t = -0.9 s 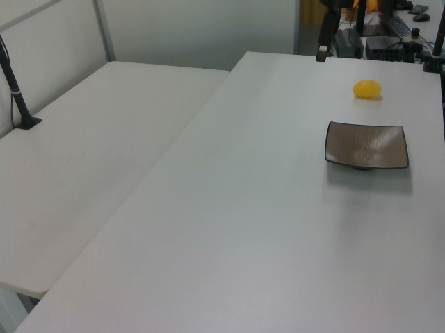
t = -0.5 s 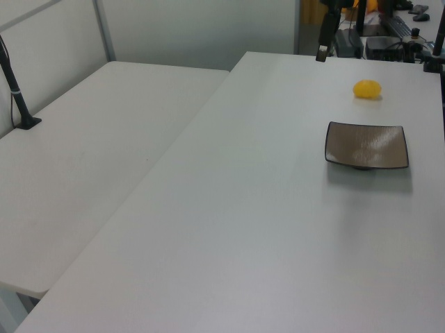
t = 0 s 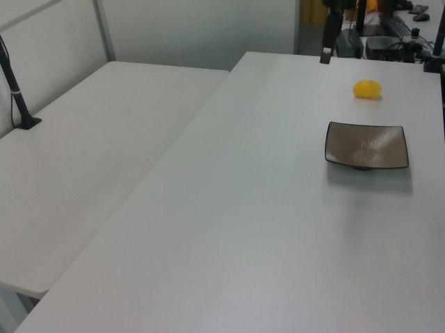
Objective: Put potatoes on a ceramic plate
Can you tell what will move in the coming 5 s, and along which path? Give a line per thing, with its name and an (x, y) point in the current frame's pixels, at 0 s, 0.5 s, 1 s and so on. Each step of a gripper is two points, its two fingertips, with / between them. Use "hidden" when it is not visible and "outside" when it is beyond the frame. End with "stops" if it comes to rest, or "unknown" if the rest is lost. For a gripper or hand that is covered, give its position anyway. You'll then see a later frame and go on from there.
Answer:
yellow potato: (367, 89) (367, 89) (367, 89) (367, 89) (367, 89) (367, 89) (367, 89) (367, 89) (367, 89) (366, 86) (365, 72)
gripper: (329, 55)/(325, 64) (345, 57)/(349, 68) (347, 52)/(356, 64) (360, 33)/(371, 44) (364, 30)/(372, 43) (371, 49)/(377, 63) (371, 70)/(375, 85) (370, 76)/(372, 91) (368, 83)/(369, 97) (367, 87)/(367, 97) (364, 72)/(365, 81)

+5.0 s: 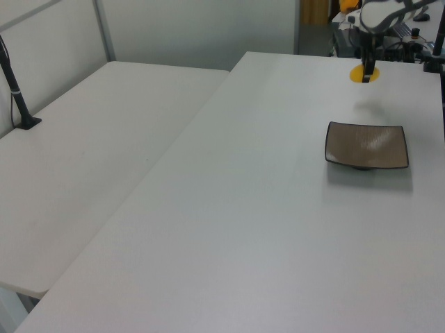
yellow potato: (364, 74) (372, 56) (371, 56) (362, 84) (363, 113) (365, 136) (367, 145) stops
gripper: (364, 74)/(365, 84) (373, 52)/(377, 59) (367, 54)/(370, 61) (362, 84)/(363, 93) (365, 116)/(364, 127) (365, 135)/(365, 146) (368, 142)/(367, 154) (354, 117)/(352, 133) (347, 52)/(343, 66) (358, 32)/(352, 44) (334, 41)/(329, 52)

